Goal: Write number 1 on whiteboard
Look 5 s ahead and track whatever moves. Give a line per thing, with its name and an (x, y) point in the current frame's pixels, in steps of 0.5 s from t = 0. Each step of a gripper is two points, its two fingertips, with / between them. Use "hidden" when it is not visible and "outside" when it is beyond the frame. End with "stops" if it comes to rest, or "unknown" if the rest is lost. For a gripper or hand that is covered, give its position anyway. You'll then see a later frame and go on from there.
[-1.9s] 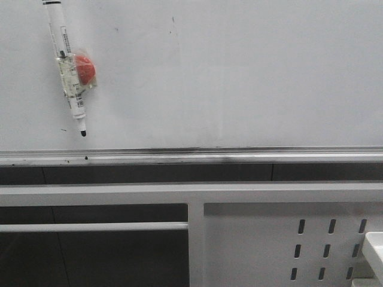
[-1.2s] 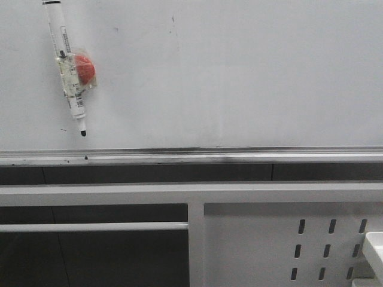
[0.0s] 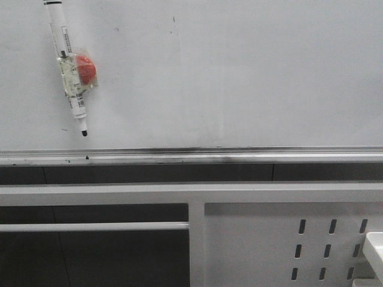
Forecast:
white marker with taped red magnet: (70, 66) (70, 66) (70, 66) (70, 66) (70, 66) (70, 66) (68, 66) (84, 71) (121, 83) (158, 94) (158, 99)
left gripper: outside outside outside outside (75, 109)/(52, 103) (103, 119)/(74, 114) (97, 118)/(74, 113) (101, 124)/(81, 116) (111, 136)/(96, 120) (121, 147)/(111, 124) (116, 150)/(107, 126)
right gripper: outside outside outside outside outside outside outside outside outside (181, 53)/(196, 51) (147, 89)/(165, 85)

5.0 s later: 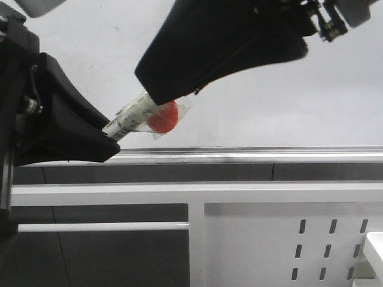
white marker with taped red magnet: (158, 99) (168, 84) (156, 78) (210, 46) (263, 13) (261, 0) (234, 55) (203, 105) (157, 74) (138, 58) (137, 51)
left gripper: (116, 150)/(107, 126) (130, 140)/(121, 115) (101, 132)/(91, 93) outside outside outside outside outside (96, 138)/(78, 93) (101, 134)/(85, 96) (109, 128)/(96, 100)
right gripper: (147, 89)/(165, 85) (166, 62)/(183, 62) (156, 52)/(172, 53) outside outside outside (217, 75)/(235, 75) (195, 94)/(214, 90) (151, 53)/(169, 52) (127, 29)/(149, 28) (115, 17)/(146, 14)

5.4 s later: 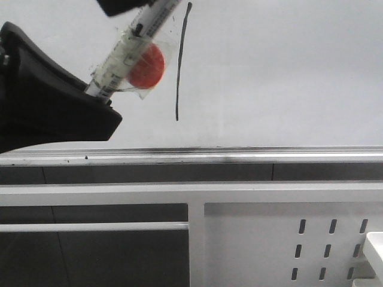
white marker with taped red magnet: (136, 45) (71, 32) (58, 57) (50, 70) (50, 68) (56, 62) (58, 61) (66, 79) (66, 82) (64, 83) (61, 88)
left gripper: (116, 124)/(105, 103) (72, 99)/(60, 85) (65, 120)/(60, 77) (62, 128)/(69, 88) (68, 126)/(85, 91) (74, 119)/(96, 86) (76, 118)/(99, 85) (82, 134)/(107, 107) (82, 137)/(109, 112) (82, 136)/(108, 112) (91, 136)/(108, 112)

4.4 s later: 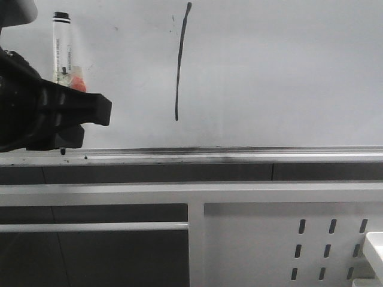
white marker with taped red magnet: (65, 81) (61, 87) stops
left gripper: (81, 136)/(108, 112) (89, 136)/(108, 112) (70, 133)/(85, 109) (31, 127)/(47, 103) (0, 123)/(16, 98) outside outside outside outside outside outside

